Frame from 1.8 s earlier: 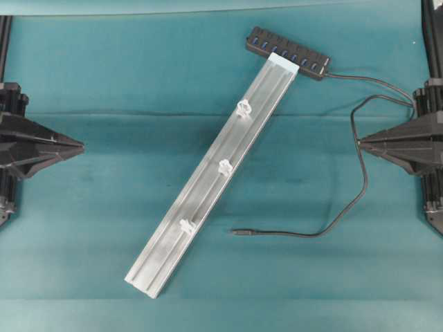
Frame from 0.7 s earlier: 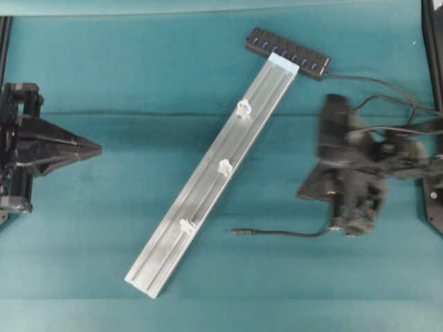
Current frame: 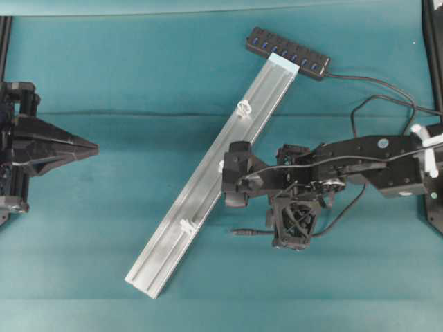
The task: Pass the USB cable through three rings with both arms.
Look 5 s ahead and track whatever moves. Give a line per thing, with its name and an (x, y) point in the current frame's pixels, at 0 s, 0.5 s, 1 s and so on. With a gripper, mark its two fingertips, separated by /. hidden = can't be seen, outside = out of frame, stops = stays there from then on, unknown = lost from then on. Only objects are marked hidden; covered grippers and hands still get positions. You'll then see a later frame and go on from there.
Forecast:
black USB cable: (357, 144) (357, 144) (357, 144) (357, 144) (357, 144) (360, 142) (374, 131) (390, 119) (393, 86) (391, 86) (389, 86)
robot's left gripper: (92, 148)/(92, 148) (92, 148)/(92, 148) (92, 149)/(92, 149) (92, 149)/(92, 149) (92, 149)/(92, 149) (92, 149)/(92, 149) (92, 149)/(92, 149) (90, 150)/(90, 150) (78, 145)/(78, 145) (80, 136)/(80, 136) (98, 142)/(98, 142)
robot's right gripper: (269, 230)/(271, 198) (261, 244)/(262, 204) (266, 256)/(266, 218) (265, 253)/(265, 220) (265, 242)/(265, 235) (266, 242)/(266, 235) (277, 219)/(276, 212) (300, 155)/(299, 148) (308, 84)/(307, 76) (314, 51)/(312, 43) (305, 52)/(301, 45)

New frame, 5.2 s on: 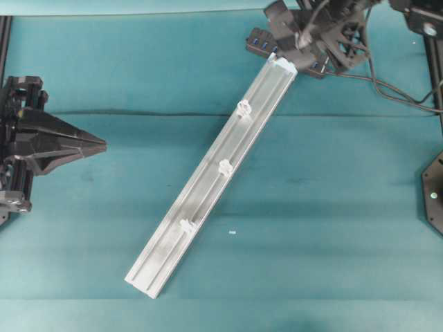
black USB cable: (389, 86) (388, 85) (387, 84) (385, 84) (384, 84) (383, 84) (381, 83) (378, 82) (374, 82) stops
robot's left gripper: (100, 143)/(100, 143) (100, 143)/(100, 143) (102, 140)/(102, 140) (103, 136)/(103, 136) (113, 137)/(113, 137) (114, 135)/(114, 135) (116, 136)/(116, 136) (122, 138)/(122, 138) (151, 118)/(151, 118) (171, 101)/(178, 131) (196, 90)/(214, 123)
robot's right gripper: (303, 48)/(300, 41) (292, 60)/(288, 54) (286, 67)/(282, 62) (279, 79)/(275, 73) (283, 81)/(278, 76) (279, 87)/(274, 81) (270, 93)/(266, 87) (264, 97)/(260, 92) (259, 105)/(254, 99) (252, 104)/(248, 99) (253, 107)/(248, 102)

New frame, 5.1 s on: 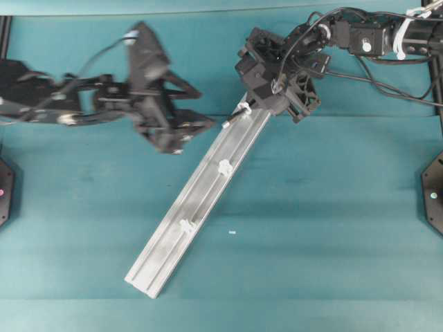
black USB cable: (371, 81) (371, 81) (371, 81) (371, 81) (371, 81) (371, 81) (371, 81) (370, 80) (367, 80) (361, 77) (355, 75)
robot's left gripper: (200, 90)/(218, 123) (223, 104)/(243, 132) (229, 103)/(250, 130) (233, 104)/(250, 127) (232, 107)/(248, 129) (237, 109)/(249, 126) (241, 117)/(243, 120) (240, 118)/(242, 120) (241, 119)/(243, 121) (235, 122)/(237, 124) (234, 138)/(237, 140)
robot's right gripper: (253, 107)/(248, 102) (253, 108)/(249, 102) (253, 108)/(249, 103) (254, 108)/(249, 103) (254, 109)/(249, 103) (254, 109)/(249, 103) (253, 108)/(249, 102) (256, 110)/(247, 97) (262, 112)/(242, 76) (277, 114)/(261, 77) (272, 122)/(256, 85)

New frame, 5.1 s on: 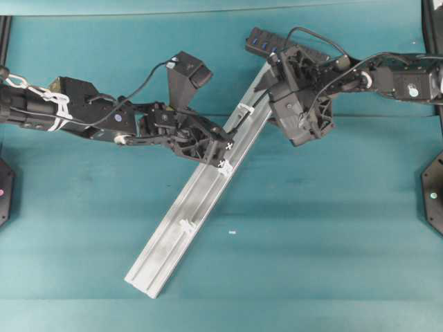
black USB cable: (354, 75) (353, 73) (352, 73) (351, 73) (350, 73) (350, 73) (350, 74) (348, 74) (347, 75) stops
robot's left gripper: (233, 138)/(236, 140) (233, 138)/(236, 139) (233, 138)/(236, 140) (233, 140)/(236, 141) (233, 139)/(236, 140) (219, 131)/(246, 146) (196, 133)/(219, 153) (162, 136)/(180, 161) stops
robot's right gripper: (270, 121)/(254, 85) (254, 127)/(236, 91) (248, 136)/(231, 106) (241, 131)/(237, 125) (240, 130)/(236, 125) (240, 131)/(236, 127) (242, 134)/(238, 129) (247, 134)/(243, 129) (251, 138)/(247, 134) (248, 143)/(244, 138) (243, 149)/(238, 145)

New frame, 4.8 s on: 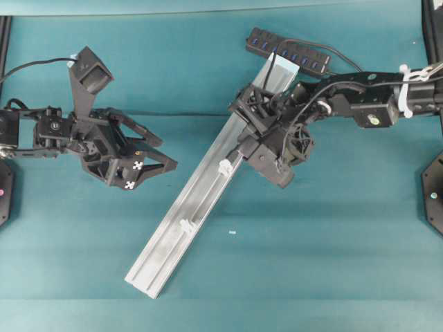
black USB cable: (345, 75) (343, 76) (342, 76) (342, 76) (342, 76) (342, 76) (342, 76) (342, 76) (341, 76) (340, 78) (336, 82)
robot's left gripper: (161, 138)/(179, 163) (161, 138)/(179, 163) (169, 153)/(187, 178) (191, 161)/(210, 182) (214, 169)/(233, 189) (214, 167)/(233, 186) (221, 171)/(226, 176) (222, 172)/(224, 175) (218, 174)/(221, 177) (207, 184)/(209, 186) (191, 194)/(193, 196)
robot's right gripper: (244, 143)/(239, 139) (238, 151)/(233, 147) (234, 158)/(229, 154) (232, 161)/(227, 157) (232, 161)/(227, 157) (232, 161)/(227, 157) (232, 161)/(227, 157) (232, 161)/(227, 157) (235, 163)/(221, 150) (245, 170)/(218, 141) (234, 182)/(210, 149)

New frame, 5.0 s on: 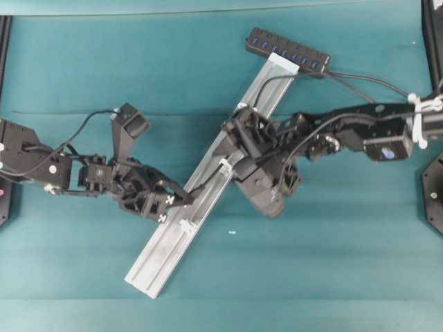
black USB cable: (336, 82) (334, 89) (334, 89) (334, 89) (334, 89) (334, 89) (332, 92) (329, 96) (327, 100) (319, 103) (317, 103)
robot's left gripper: (191, 193)/(193, 195) (192, 196)/(194, 198) (192, 195)/(195, 197) (192, 196)/(194, 198) (191, 192)/(193, 194) (176, 184)/(198, 201) (158, 182)/(178, 200) (127, 202)/(142, 225) (125, 203)/(140, 226) (124, 202)/(137, 226) (122, 202)/(135, 225)
robot's right gripper: (234, 182)/(210, 149) (224, 196)/(210, 162) (220, 192)/(201, 163) (213, 181)/(208, 174) (213, 181)/(210, 176) (214, 179)/(211, 175) (214, 183)/(210, 179) (211, 191)/(207, 188) (208, 199)/(204, 196) (195, 209)/(190, 206) (191, 216)/(187, 213)

